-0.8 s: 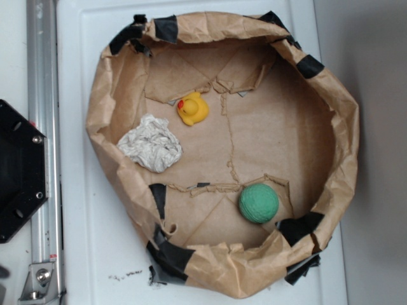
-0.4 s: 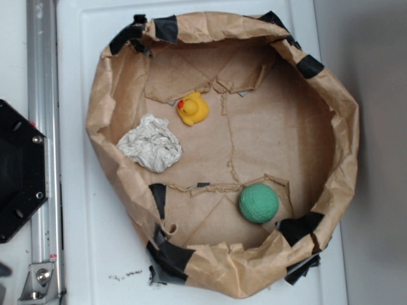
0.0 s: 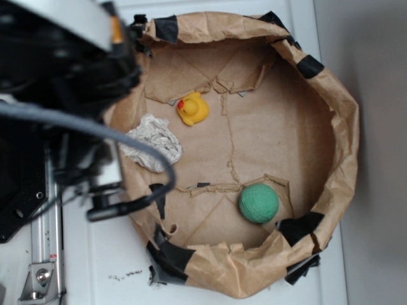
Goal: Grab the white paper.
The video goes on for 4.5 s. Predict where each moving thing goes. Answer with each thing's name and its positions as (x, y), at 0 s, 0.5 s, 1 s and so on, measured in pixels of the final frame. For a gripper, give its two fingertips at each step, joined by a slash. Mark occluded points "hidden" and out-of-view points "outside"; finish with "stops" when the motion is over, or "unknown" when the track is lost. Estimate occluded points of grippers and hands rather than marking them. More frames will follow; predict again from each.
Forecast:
black robot gripper: (89, 170)/(89, 98) (151, 170)/(149, 98) (180, 170)/(178, 100) (162, 174)/(161, 105) (143, 178)/(144, 109) (141, 179)/(142, 110) (151, 179)/(151, 108) (151, 173)/(145, 109) (155, 172)/(150, 115) (157, 163)/(154, 129)

